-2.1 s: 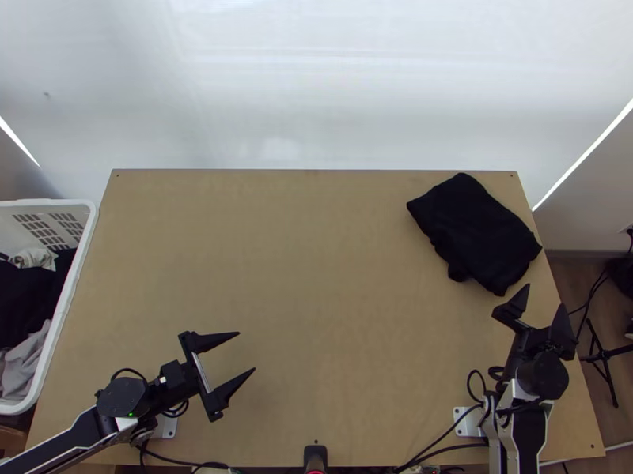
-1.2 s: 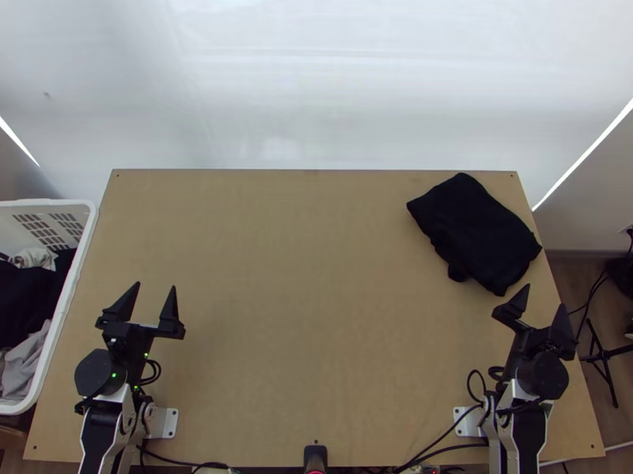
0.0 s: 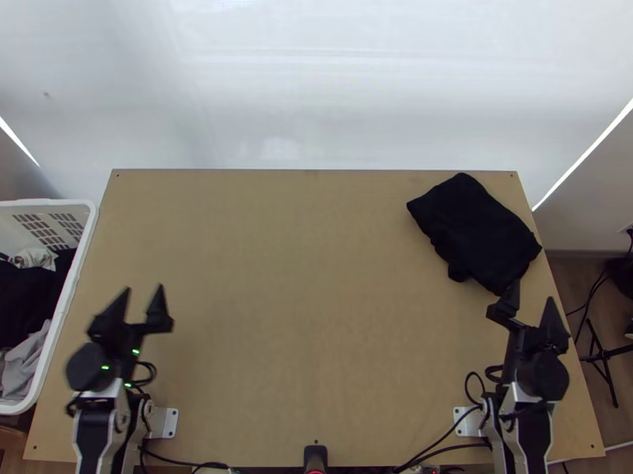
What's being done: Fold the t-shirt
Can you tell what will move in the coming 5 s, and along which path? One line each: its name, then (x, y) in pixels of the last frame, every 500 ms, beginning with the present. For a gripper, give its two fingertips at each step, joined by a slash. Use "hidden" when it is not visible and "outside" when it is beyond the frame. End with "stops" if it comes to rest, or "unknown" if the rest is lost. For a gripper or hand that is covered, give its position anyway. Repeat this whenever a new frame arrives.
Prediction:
black t-shirt: (24, 296) (24, 296) (24, 296) (24, 296) (24, 275) (25, 253) (26, 231) (180, 198) (290, 282) (270, 291) (266, 309)
robot's left gripper: (131, 287)/(164, 285) outside/(18, 218) outside outside outside outside outside (136, 155)/(136, 155) (254, 267)/(254, 267) (201, 291)/(201, 291) (228, 363)/(228, 363)
robot's right gripper: (514, 278)/(549, 297) (545, 265)/(595, 283) (562, 271)/(623, 287) (559, 277)/(619, 291) (559, 274)/(618, 287) (559, 272)/(617, 286) (554, 276)/(610, 291) (546, 287)/(599, 302) (547, 282)/(599, 298) (537, 277)/(586, 293) (531, 278)/(584, 281)

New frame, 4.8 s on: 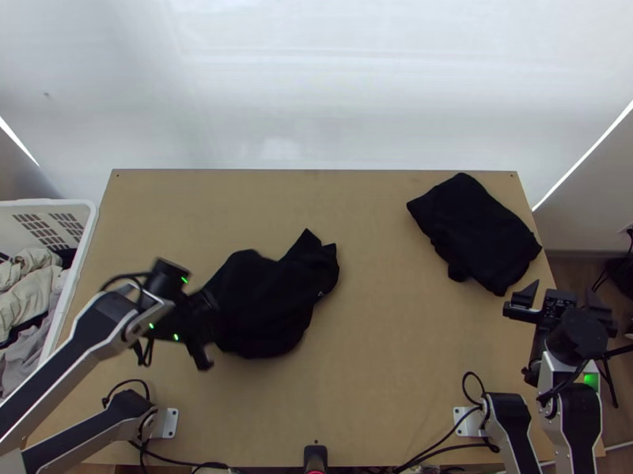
black t-shirt: (270, 300) (259, 322) (257, 320) (255, 318) (252, 316) (252, 316) (252, 316) (253, 315) (272, 322) (284, 325) (284, 325)
robot's left gripper: (223, 333)/(223, 333) (226, 373)/(228, 393) (208, 288)/(225, 320) (168, 249)/(195, 279) (139, 243)/(171, 271) (123, 238)/(159, 264) (127, 244)/(163, 267) (128, 241)/(164, 265) (131, 235)/(166, 259) stops
robot's right gripper: (535, 280)/(586, 287) (526, 278)/(575, 277) (506, 275)/(554, 267) (444, 236)/(484, 222) (350, 248)/(377, 236) (281, 269)/(303, 252) (265, 295)/(284, 277) (286, 292)/(287, 291) (328, 339)/(328, 339) (340, 381)/(347, 351) (326, 299)/(338, 277)

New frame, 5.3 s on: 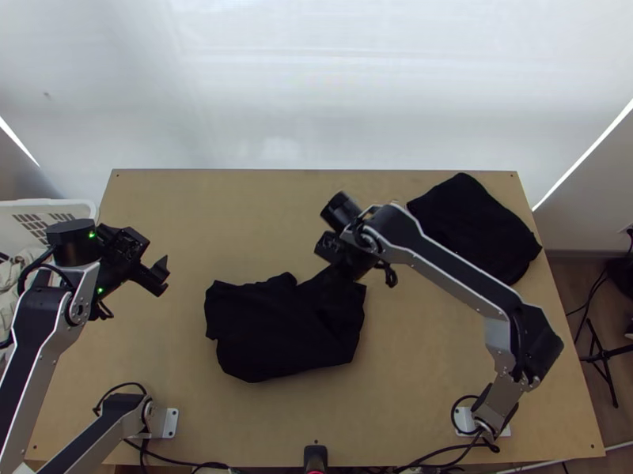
black t-shirt: (284, 325) (284, 325) (304, 312) (324, 298) (341, 292) (351, 294) (351, 295) (353, 297) (359, 303) (363, 309) (363, 309)
robot's right gripper: (325, 295)/(335, 280) (331, 318)/(340, 303) (334, 317)/(336, 314) (375, 249)/(375, 249) (444, 239)/(461, 238) (378, 238)/(401, 226) (359, 262)/(378, 251) (377, 267)/(377, 266) (405, 345)/(405, 344) (394, 348)/(403, 326) (368, 281)/(380, 269)

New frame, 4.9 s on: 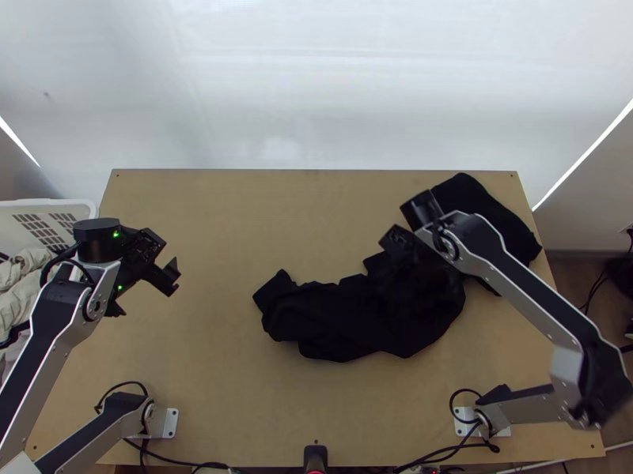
black t-shirt: (363, 309) (363, 309) (363, 309) (362, 310) (360, 311) (356, 317) stops
robot's right gripper: (373, 289)/(384, 275) (366, 269)/(367, 267) (357, 276)/(366, 267) (363, 285)/(363, 285) (313, 329)/(313, 329) (294, 404)/(295, 380) (335, 353)/(340, 321) (375, 341)/(375, 319) (369, 329)/(370, 309) (353, 327)/(354, 307) (349, 337)/(351, 316)

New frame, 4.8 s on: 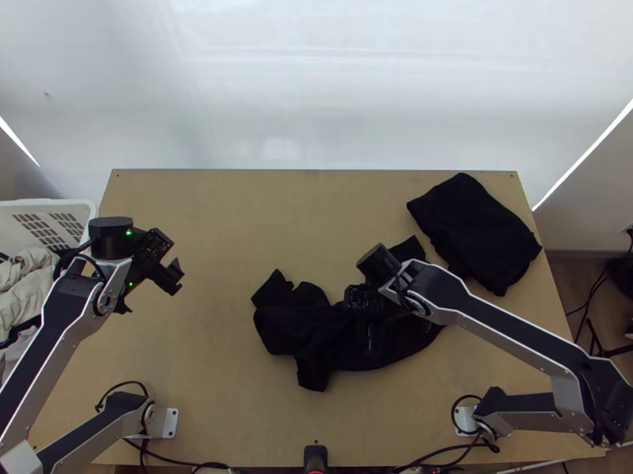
black t-shirt: (354, 319) (354, 319) (354, 319) (353, 320) (353, 320) (357, 313) (367, 304) (378, 298) (389, 297) (399, 297) (406, 297)
robot's left gripper: (148, 234)/(177, 261) (146, 233)/(175, 260) (145, 233)/(175, 260) (146, 233)/(176, 260) (147, 231)/(176, 258) (147, 232)/(176, 258) (150, 230)/(178, 256) (164, 235)/(193, 261) (185, 242)/(212, 268) (217, 251)/(239, 277) (234, 246)/(254, 271)
robot's right gripper: (349, 332)/(351, 312) (349, 336)/(351, 317) (349, 329)/(351, 310) (348, 323)/(350, 304) (347, 316)/(348, 311) (361, 284)/(361, 284) (397, 254)/(397, 254) (473, 218)/(473, 218) (539, 204)/(539, 204) (562, 241)/(562, 241) (553, 290)/(553, 290)

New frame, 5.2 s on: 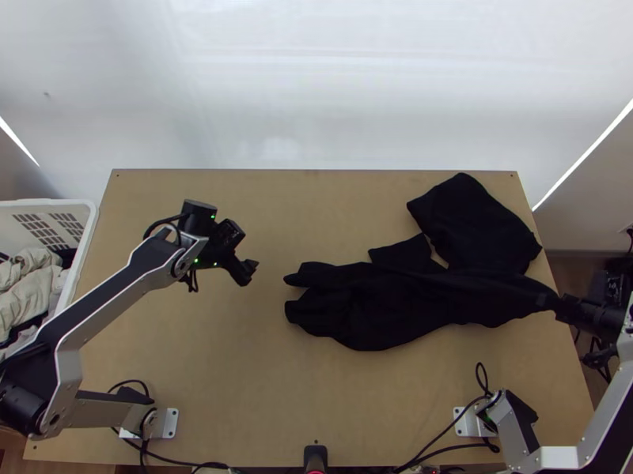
black t-shirt: (408, 298) (409, 299) (409, 299) (409, 301) (404, 311) (399, 322) (397, 324) (397, 322) (402, 309) (405, 302) (408, 297)
robot's left gripper: (238, 243)/(258, 268) (258, 257)/(276, 278) (272, 270)/(286, 290) (289, 283)/(297, 298) (290, 313)/(290, 313) (252, 398)/(249, 405) (262, 370)/(254, 404) (265, 361)/(258, 396) (274, 360)/(267, 396) (283, 356)/(277, 393) (325, 354)/(316, 392)
robot's right gripper: (551, 302)/(551, 302) (558, 311)/(558, 311) (556, 311)/(556, 311) (557, 307)/(557, 307) (555, 303)/(555, 303) (547, 295)/(547, 295) (544, 294)/(544, 294) (541, 290)/(541, 290) (559, 233)/(559, 233) (537, 195)/(537, 195) (532, 194)/(532, 194)

